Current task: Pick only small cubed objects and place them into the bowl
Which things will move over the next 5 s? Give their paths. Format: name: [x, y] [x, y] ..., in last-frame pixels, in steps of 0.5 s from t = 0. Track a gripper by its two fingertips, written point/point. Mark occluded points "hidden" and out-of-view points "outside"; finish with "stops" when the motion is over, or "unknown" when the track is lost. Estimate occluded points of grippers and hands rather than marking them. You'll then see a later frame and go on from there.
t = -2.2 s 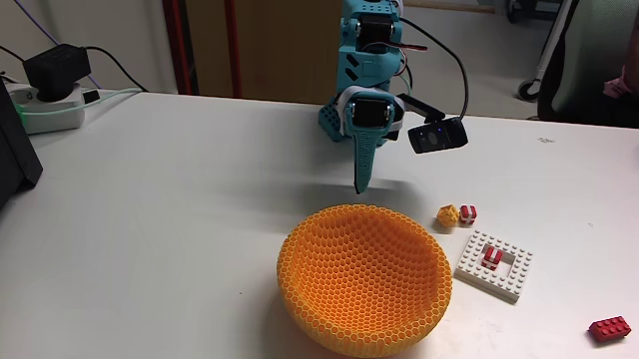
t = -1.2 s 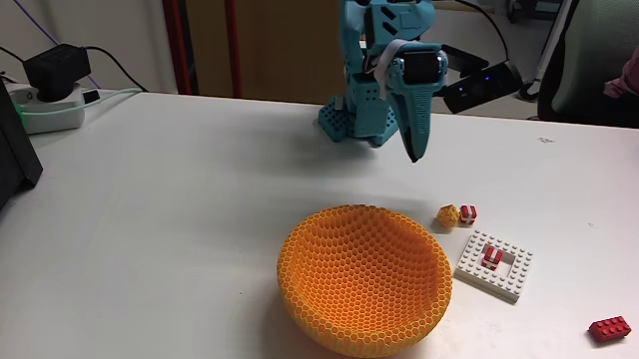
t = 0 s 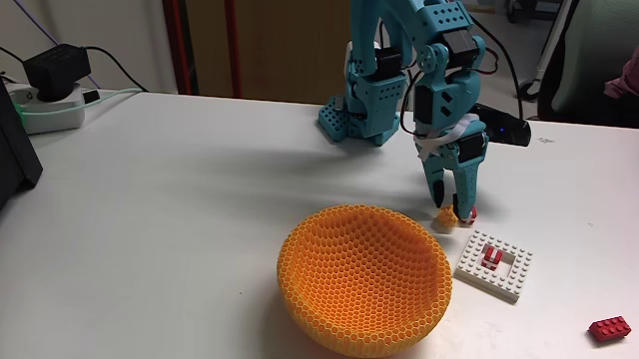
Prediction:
orange cube brick: [447, 216] [451, 213] [440, 197] [403, 221] [353, 289] [363, 298] [365, 305] stops
teal robot gripper: [438, 206]/[462, 219] [443, 208]/[461, 220] [432, 192]/[449, 201] [414, 195]/[430, 202] [415, 205]/[436, 210] [464, 205]/[488, 213] [489, 222]/[513, 234] [487, 238]/[510, 251] [485, 242]/[509, 256] [490, 241]/[515, 254] [494, 239]/[522, 252]

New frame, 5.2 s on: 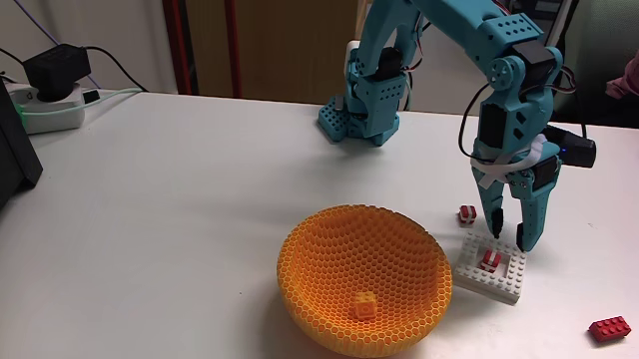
red and white striped cube: [490, 261] [490, 261] [492, 261] [493, 260] [499, 244] [461, 237] [383, 259] [357, 285] stops
teal robot gripper: [496, 238]/[524, 251] [493, 244]/[519, 257] [487, 250]/[514, 264] [483, 256]/[505, 268] [491, 240]/[509, 250] [456, 232]/[472, 241] [412, 221]/[432, 230] [443, 198]/[473, 209] [459, 200]/[489, 213] [455, 207]/[484, 220] [455, 209]/[474, 218]

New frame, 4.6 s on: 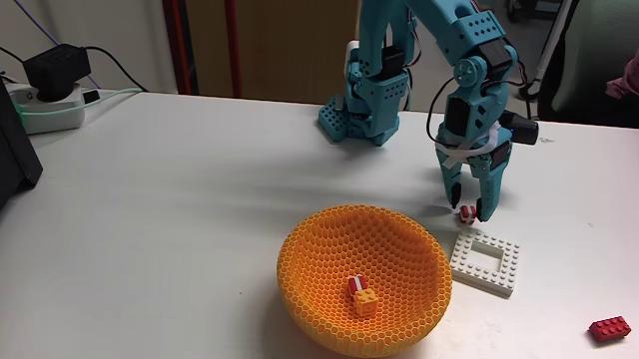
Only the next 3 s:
red and white striped cube: [467, 214] [463, 211] [488, 179] [402, 198] [377, 280] [372, 288] [372, 288]
teal robot gripper: [453, 208]/[482, 221] [455, 209]/[472, 217] [480, 179]/[498, 183] [397, 195]/[408, 201] [370, 216]/[377, 222] [363, 195]/[366, 199] [346, 183]/[348, 187]

